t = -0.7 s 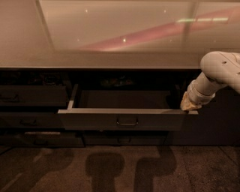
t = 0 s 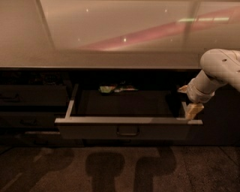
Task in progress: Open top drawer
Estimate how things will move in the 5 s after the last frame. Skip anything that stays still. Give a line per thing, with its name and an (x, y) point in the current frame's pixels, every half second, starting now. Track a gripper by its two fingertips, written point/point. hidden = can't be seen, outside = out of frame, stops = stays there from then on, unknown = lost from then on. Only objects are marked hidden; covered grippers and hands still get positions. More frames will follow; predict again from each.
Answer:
grey drawer with black handle: (128, 107) (129, 116) (129, 124) (129, 125) (129, 125) (129, 125) (129, 125) (129, 127) (130, 133) (130, 134) (130, 142)
green chip bag: (118, 87) (117, 95) (116, 102) (116, 103) (116, 103) (116, 103) (116, 103) (116, 105) (116, 111) (116, 111) (116, 120)
robot gripper: (187, 120)/(178, 90) (198, 138)/(183, 99) (200, 143)/(184, 100) (199, 142)/(184, 100) (193, 133)/(181, 96) (184, 127)/(171, 88) (185, 134)/(171, 94) (188, 147)/(173, 104) (193, 165)/(177, 118) (191, 166)/(175, 123) (195, 181)/(174, 131)

